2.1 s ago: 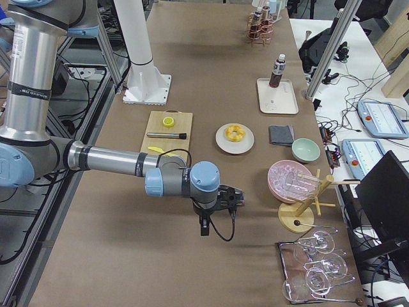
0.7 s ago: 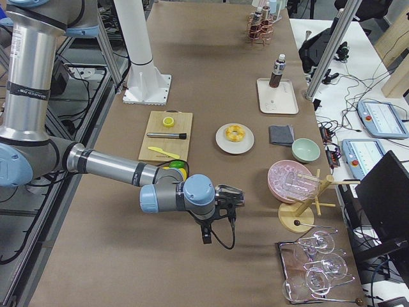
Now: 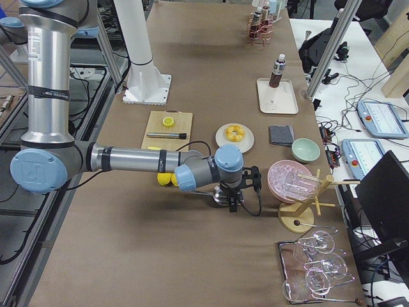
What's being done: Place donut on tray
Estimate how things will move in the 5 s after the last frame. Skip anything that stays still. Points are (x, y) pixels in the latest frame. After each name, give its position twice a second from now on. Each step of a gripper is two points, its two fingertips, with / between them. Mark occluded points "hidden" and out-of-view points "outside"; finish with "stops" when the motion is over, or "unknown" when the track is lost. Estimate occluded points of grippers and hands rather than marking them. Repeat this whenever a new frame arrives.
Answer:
white round plate: (235, 139) (235, 139) (235, 139) (235, 139) (235, 139) (235, 139) (236, 137) (241, 129) (246, 121) (255, 110) (265, 100)
yellow glazed donut: (235, 133) (235, 133) (235, 133) hidden hidden hidden hidden hidden hidden hidden (266, 96)
black robot gripper: (233, 212)/(232, 201) (238, 177)/(238, 168) (239, 158)/(240, 148) (236, 159)/(237, 149) (234, 160)/(235, 150) (234, 158)/(234, 151) (234, 156)/(234, 150) (236, 146)/(237, 141) (239, 137)/(240, 133) (245, 123)/(247, 119) (253, 109)/(255, 106)

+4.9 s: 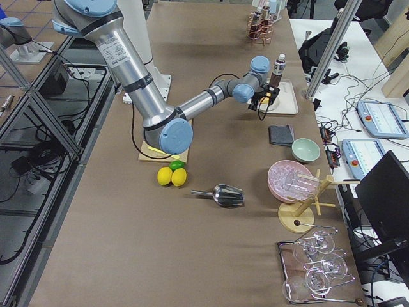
white round plate: (264, 100) (268, 99) (272, 98) stops
yellow glazed donut: (265, 97) (269, 96) (273, 95) stops
black robot gripper: (252, 109)/(254, 106) (256, 107)/(258, 104) (259, 105)/(262, 101) (260, 106)/(263, 102) (259, 109)/(262, 104) (258, 113)/(261, 106) (251, 133)/(254, 125) (243, 160)/(244, 151) (231, 194)/(231, 184) (223, 209)/(223, 199) (217, 218)/(218, 207)

